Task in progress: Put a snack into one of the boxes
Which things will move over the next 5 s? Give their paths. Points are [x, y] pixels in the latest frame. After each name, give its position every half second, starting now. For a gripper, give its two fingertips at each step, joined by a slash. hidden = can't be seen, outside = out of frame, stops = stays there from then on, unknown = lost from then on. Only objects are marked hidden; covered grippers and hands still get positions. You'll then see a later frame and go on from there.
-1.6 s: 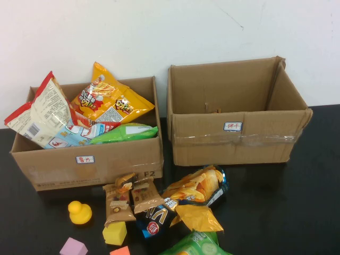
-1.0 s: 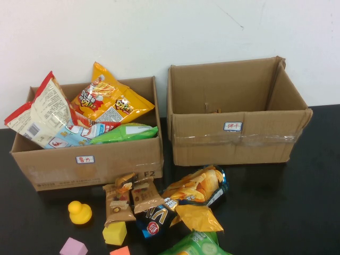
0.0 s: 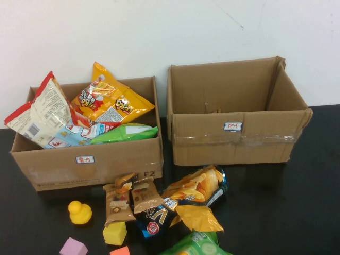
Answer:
small orange and black snack packet: [126, 183] [126, 183] [126, 183] [126, 183] [126, 183] [126, 183] hidden [140, 177] [149, 164] [201, 84] hidden
small yellow snack packet: [199, 218] [199, 218] [199, 218] [199, 218] [199, 218] [199, 218] [202, 219] [207, 222] stops
robot's left gripper: outside outside outside outside [86, 206]/[101, 212] [116, 181]/[147, 187] [127, 191]/[155, 197] [136, 191]/[148, 195] [143, 175]/[143, 175] [206, 111]/[206, 111] [203, 78]/[208, 79]

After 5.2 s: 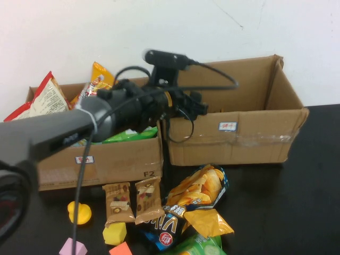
small orange and black snack packet: hidden [180, 116] [183, 116] [187, 115] [190, 114] [190, 114] [190, 114] [190, 114] [190, 114] [186, 112] [186, 112]
brown wrapped snack bar: [118, 204] [118, 204] [119, 204] [120, 204] [120, 203] [117, 202] [119, 193] [156, 134] [198, 66] hidden hidden
brown wrapped snack bar: [149, 200] [149, 200] [149, 200] [149, 200] [148, 201] [141, 205] [137, 208] [130, 210] stops
yellow cube: [115, 234] [115, 234] [115, 233] [115, 233] [114, 232] [111, 232] [107, 234] [103, 237] stops
robot's left gripper: [184, 98]/[208, 102] [164, 129]/[180, 132] [102, 193]/[137, 192] [116, 205]/[148, 202] [112, 205]/[145, 206] [104, 210]/[137, 208] [109, 202]/[130, 202] [155, 140]/[180, 149] [195, 76]/[216, 82] [181, 71]/[200, 75] [161, 80]/[162, 80]

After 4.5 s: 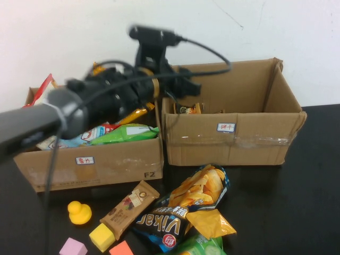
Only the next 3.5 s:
robot's left gripper: [181, 71]/[200, 75] [161, 80]/[162, 80] [106, 161]/[106, 161] [14, 206]/[14, 206] outside outside outside outside

